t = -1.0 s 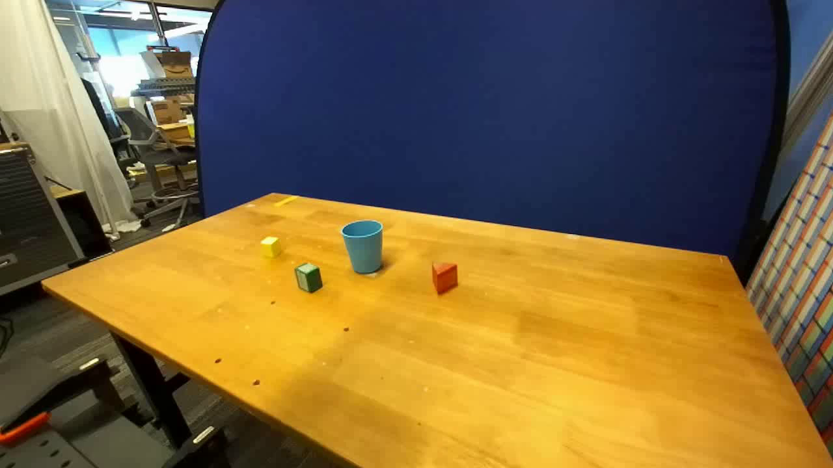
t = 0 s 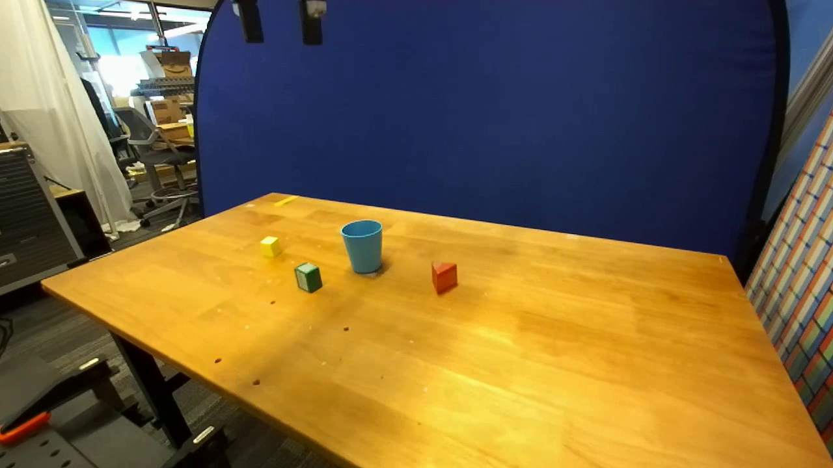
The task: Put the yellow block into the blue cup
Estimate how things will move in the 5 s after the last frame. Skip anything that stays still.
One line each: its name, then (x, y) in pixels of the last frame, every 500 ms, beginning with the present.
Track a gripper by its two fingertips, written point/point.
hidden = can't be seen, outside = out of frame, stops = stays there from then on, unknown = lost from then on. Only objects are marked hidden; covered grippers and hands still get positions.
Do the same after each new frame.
yellow block: (271, 247) (271, 247) (271, 247) (271, 247) (271, 247) (271, 247) (268, 249) (269, 250) (289, 245) (332, 208) (344, 183)
gripper: (315, 43)/(260, 43) (302, 136)/(256, 137) (288, 196)/(248, 196) (292, 229)/(254, 227) (294, 245)/(260, 245) (304, 236)/(279, 234) (306, 250)/(280, 246) (286, 260)/(266, 256) (288, 255)/(279, 253) (349, 216)/(342, 213) (359, 180)/(353, 176)

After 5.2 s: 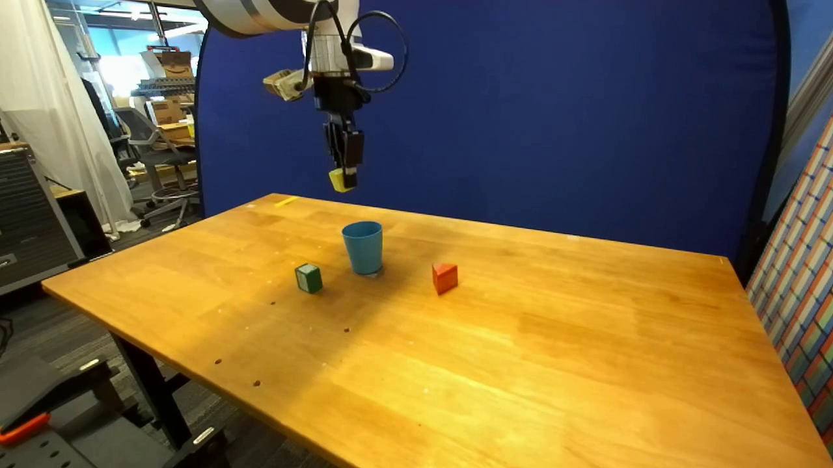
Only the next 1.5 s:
gripper: (352, 187)/(346, 183) (357, 211)/(346, 202) (367, 198)/(347, 184) (365, 198)/(345, 185)

